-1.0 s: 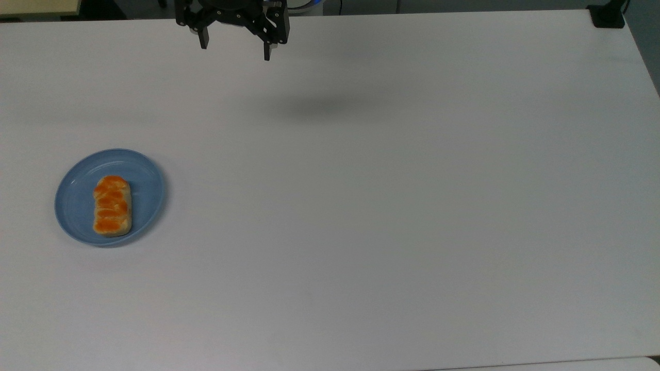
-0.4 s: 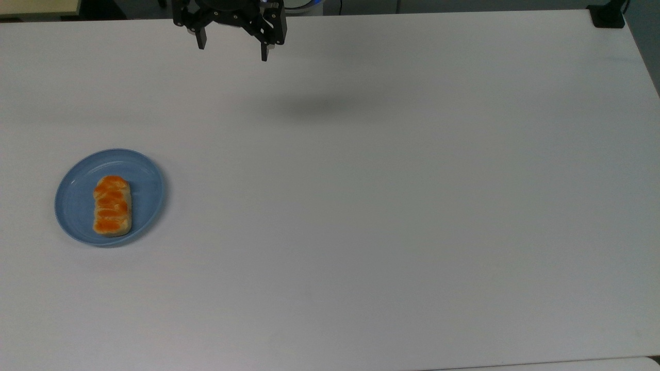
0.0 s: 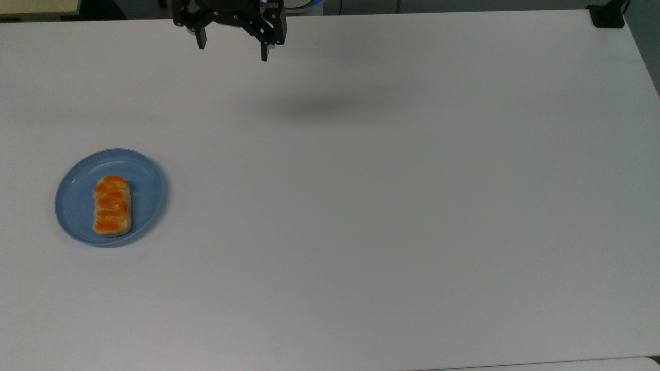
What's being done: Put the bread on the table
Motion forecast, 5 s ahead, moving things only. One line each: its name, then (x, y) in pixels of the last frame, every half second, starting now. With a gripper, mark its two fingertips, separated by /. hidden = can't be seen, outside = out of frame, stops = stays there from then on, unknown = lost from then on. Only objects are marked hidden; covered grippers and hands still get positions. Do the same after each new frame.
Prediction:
orange glazed bread: (112, 206) (112, 206) (112, 206) (112, 206) (112, 206) (112, 206) (110, 206) (103, 207) (171, 207) (249, 205) (263, 201)
gripper: (205, 44)/(262, 55) (203, 49)/(259, 58) (155, 76)/(211, 79) (103, 122)/(156, 127) (88, 174)/(138, 180) (88, 198)/(135, 205) (95, 206)/(130, 211) (95, 208)/(115, 211) (147, 206)/(168, 207) (238, 207)/(261, 208) (228, 192)/(276, 193)

